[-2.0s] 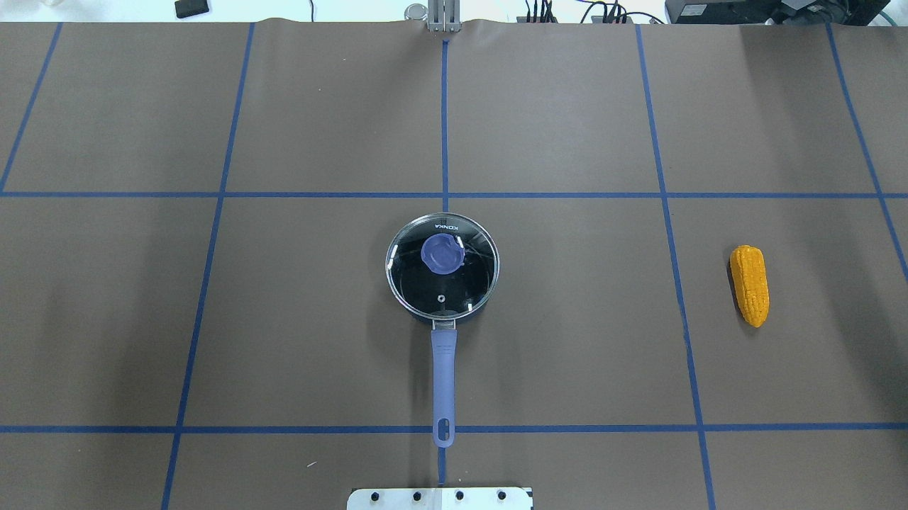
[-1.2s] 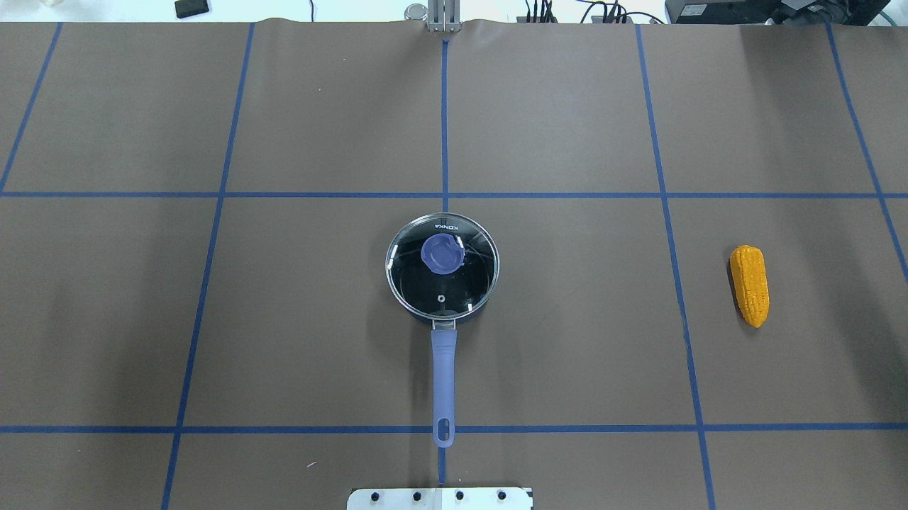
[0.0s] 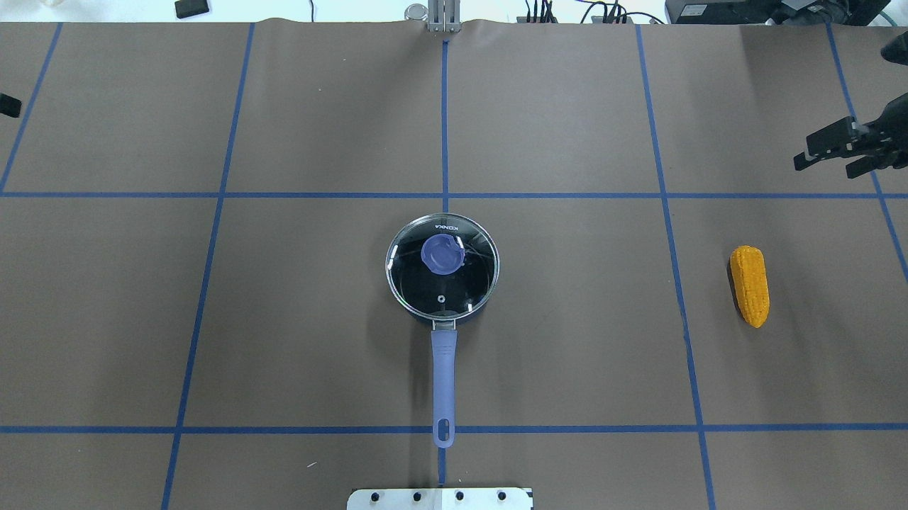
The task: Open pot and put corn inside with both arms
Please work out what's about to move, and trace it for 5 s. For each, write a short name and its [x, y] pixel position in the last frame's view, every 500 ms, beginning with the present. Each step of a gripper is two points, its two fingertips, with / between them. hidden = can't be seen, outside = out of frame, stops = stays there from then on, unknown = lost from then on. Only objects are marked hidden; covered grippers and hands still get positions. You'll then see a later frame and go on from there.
yellow corn cob: [749, 285] [749, 285] [749, 285] [749, 285] [749, 285] [749, 285] [751, 279] [752, 273] [753, 266] [753, 258] [752, 250]
robot's left gripper: outside/[14, 111] [108, 121]/[160, 112] [223, 152]/[285, 142] [305, 194]/[370, 185] [364, 206]/[427, 197] [386, 207]/[449, 199] [402, 215]/[463, 209] [409, 223]/[467, 219] [413, 236]/[471, 233] [415, 240]/[467, 238] [425, 242]/[458, 240]
robot's right gripper: [798, 164]/[847, 171] [751, 199]/[802, 205] [740, 234]/[791, 237] [742, 262]/[792, 262] [733, 277]/[784, 277] [729, 281]/[777, 280] [731, 279]/[754, 279] [732, 272]/[755, 272] [740, 258]/[762, 259] [740, 250]/[763, 252] [738, 244]/[760, 246]

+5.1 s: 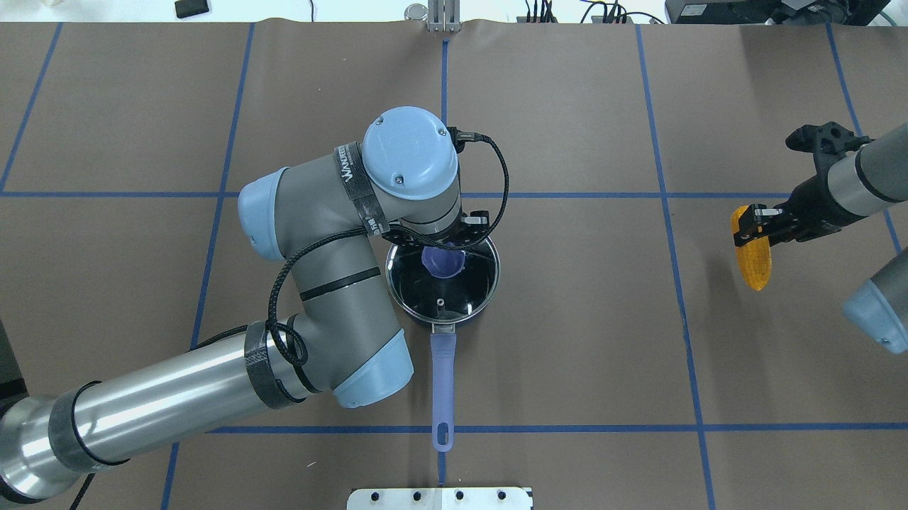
glass lid with blue knob: [443, 269] [443, 269] [443, 269] [443, 269] [441, 269] [431, 270] [405, 273] [305, 264] [210, 251] [147, 251] [87, 254]
yellow corn cob: [752, 248] [751, 243] [751, 242] [751, 242] [751, 242] [747, 239] [735, 230] [673, 216] [588, 213] [529, 230] [473, 250]
robot's left gripper: [426, 242]/[459, 241] [422, 242]/[460, 240] [414, 242]/[466, 240] [414, 251]/[466, 249] [418, 258]/[465, 256] [419, 260]/[461, 260] [386, 260]/[429, 264] [284, 249]/[326, 259] [192, 235]/[230, 248] [121, 232]/[153, 248] [67, 236]/[95, 254]
robot's right gripper: [737, 241]/[759, 243] [735, 237]/[758, 239] [736, 237]/[759, 239] [736, 236]/[758, 238] [736, 236]/[758, 239] [736, 236]/[758, 238] [720, 223]/[743, 226] [660, 200]/[683, 206] [578, 193]/[603, 200] [512, 208]/[537, 217] [465, 230]/[491, 238]

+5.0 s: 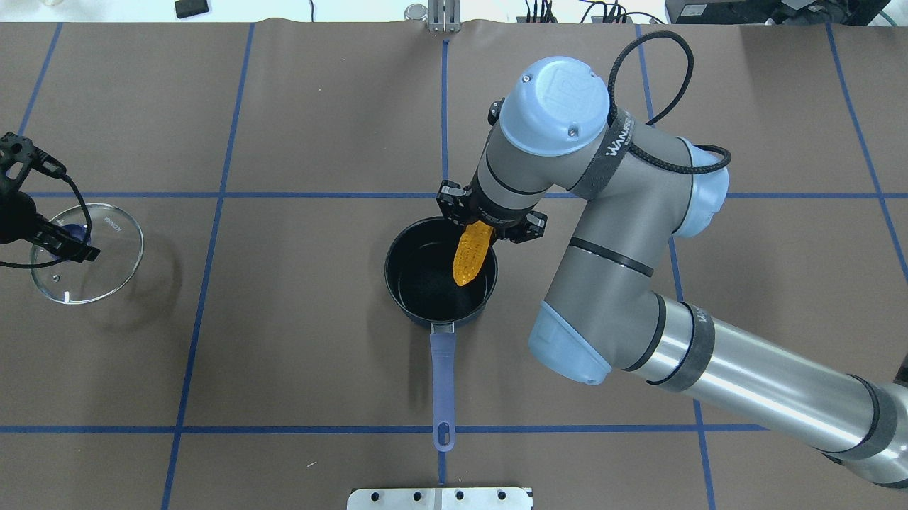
yellow corn cob: [472, 251] [449, 264] [447, 267] [447, 268] [447, 270] [446, 274] stops
robot's left gripper: [67, 236]/[95, 254] [59, 240]/[86, 258] [60, 240]/[86, 258] [61, 241]/[87, 259] [60, 242]/[87, 259] [58, 236]/[92, 259] [54, 231]/[90, 255] [17, 196]/[55, 216] outside outside outside
robot's right gripper: [465, 230]/[491, 239] [442, 242]/[468, 250] [440, 246]/[465, 254] [441, 247]/[467, 255] [441, 248]/[466, 256] [440, 253]/[466, 260] [426, 246]/[471, 258] [475, 182]/[530, 193] [632, 111]/[687, 115] [761, 97]/[814, 101] [882, 85]/outside

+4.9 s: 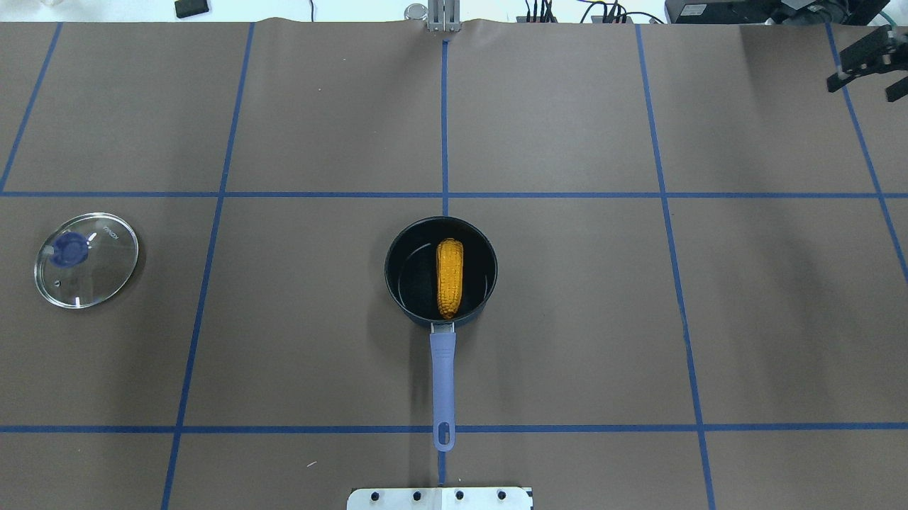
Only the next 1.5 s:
robot's right gripper: [859, 84]/outside [905, 105]/outside outside outside

